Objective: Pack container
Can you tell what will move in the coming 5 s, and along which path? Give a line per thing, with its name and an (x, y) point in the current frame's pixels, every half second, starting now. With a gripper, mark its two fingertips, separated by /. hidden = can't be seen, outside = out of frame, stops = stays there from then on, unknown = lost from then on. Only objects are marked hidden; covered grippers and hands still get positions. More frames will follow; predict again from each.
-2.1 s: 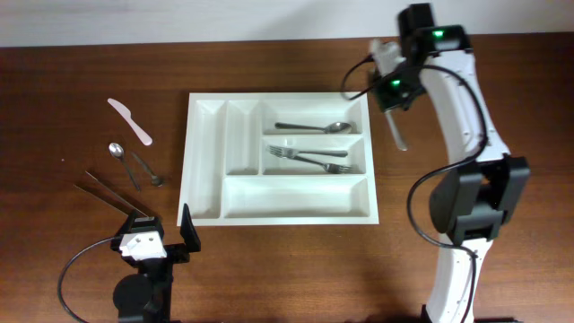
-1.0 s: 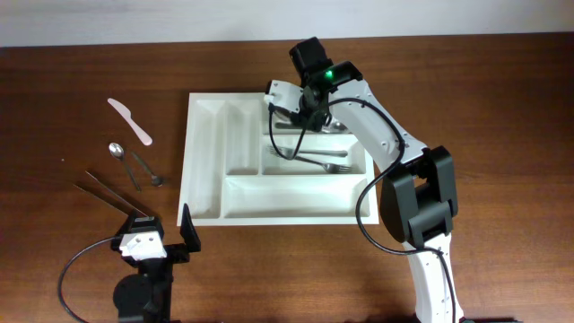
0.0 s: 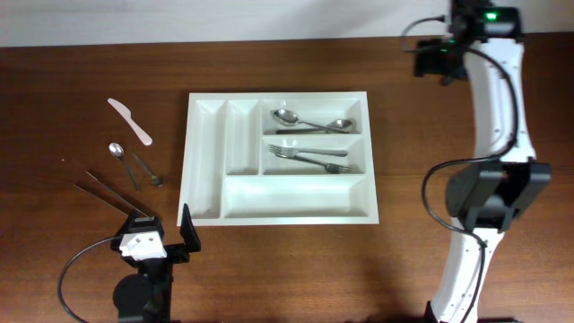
metal tongs: (117, 200) (117, 200) (117, 200) (117, 200) (117, 200) (117, 200) (117, 200) (115, 201) (114, 204) (157, 157) (209, 119)
robot's left gripper: (136, 212)/(184, 206) (136, 212)/(184, 206) (125, 200)/(178, 195) (115, 132)/(173, 137) (134, 164)/(181, 150) (114, 199)/(146, 172) (116, 229)/(134, 201) (120, 226)/(136, 204) (128, 220)/(130, 216) (106, 175)/(110, 171) (229, 124)/(233, 127)
robot's right gripper: (421, 69)/(466, 72) (464, 75)/(506, 93) stops

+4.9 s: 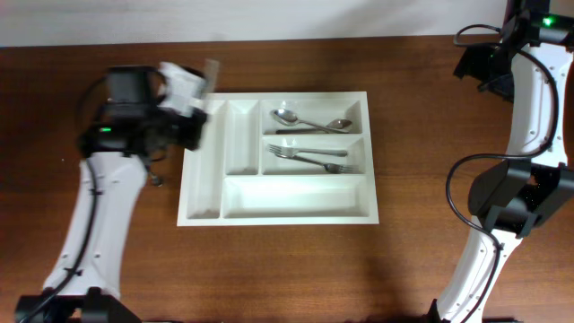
metal tongs: (199, 109) (251, 158) (292, 197) stops
robot's left gripper: (200, 116)/(205, 118) (279, 176)/(280, 181) (274, 194)/(275, 207) (284, 154)/(290, 180) (165, 88)/(211, 92) (129, 121)/(167, 97) (119, 160)/(148, 133) (123, 141)/(152, 115) (140, 141)/(156, 128) (143, 152)/(158, 140) (136, 142)/(151, 130)

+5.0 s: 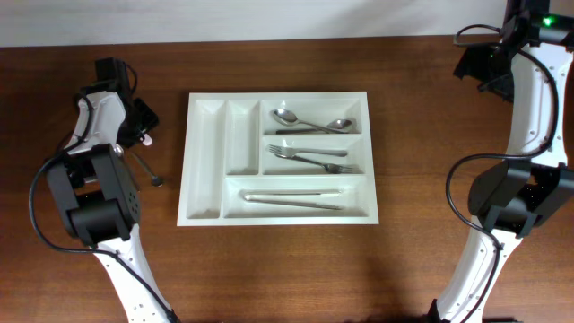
pale pink plastic knife: (130, 121) (131, 123) (133, 129) (118, 104) (179, 103) (231, 118) (243, 122) (238, 126) (241, 136) (243, 143) (243, 143)
robot's left gripper: (136, 142)/(151, 130) (141, 140)/(144, 137) (142, 145)/(146, 142) (128, 116)/(132, 113) (181, 120)/(186, 118) (233, 138)/(239, 138) (238, 137)/(243, 137) (237, 143)/(242, 143) (227, 144)/(256, 146) (203, 120)/(240, 114) (134, 136)/(161, 116)

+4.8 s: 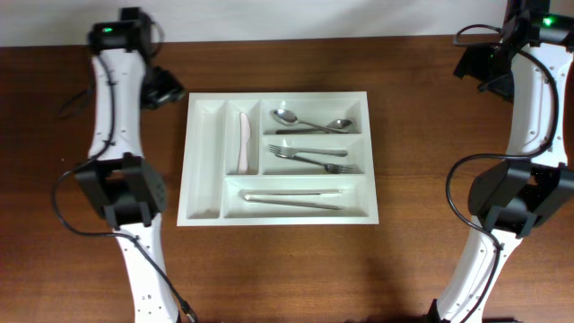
shiny metal teaspoon: hidden hidden (124, 164) (124, 164) (124, 164) (123, 167) (124, 168) (126, 159) (127, 137) (175, 134) (191, 135)
robot's left gripper: (142, 123)/(174, 103) (134, 151)/(158, 133) (111, 162)/(136, 145) (117, 157)/(137, 145) (115, 160)/(137, 146) (102, 167)/(118, 154) (110, 161)/(117, 156) (116, 158)/(123, 152) (106, 124)/(114, 118) (177, 112)/(187, 111) (191, 114)/(201, 114)

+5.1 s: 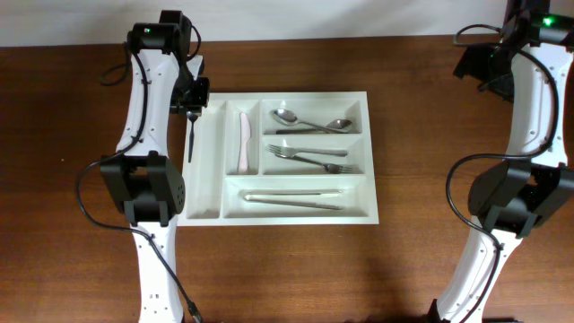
shiny metal teaspoon: (192, 135) (204, 143) (220, 153) stops
robot's left gripper: (191, 114)/(201, 114) (204, 131)/(214, 131) (196, 129)/(224, 129) (154, 113)/(181, 102) (120, 128)/(143, 114) (142, 159)/(161, 146) (145, 167)/(164, 154) (144, 166)/(165, 155) (147, 170)/(167, 158) (144, 160)/(168, 146) (144, 157)/(165, 144)

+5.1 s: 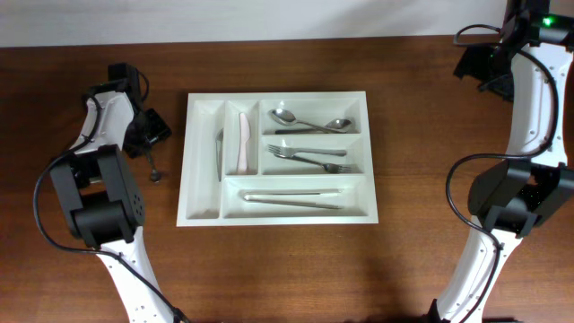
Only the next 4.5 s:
small dark metal spoon: (152, 162) (152, 162) (152, 162) (156, 166) (156, 166) (155, 167) (153, 169) (151, 170) (151, 170) (122, 156)
robot's left gripper: (147, 161)/(167, 148) (156, 177)/(176, 163) (155, 179)/(175, 165) (168, 203)/(187, 187) (167, 203)/(185, 185) (166, 202)/(178, 182) (166, 202)/(172, 192) (166, 203)/(174, 190) (165, 202)/(174, 189) (120, 168)/(132, 158)

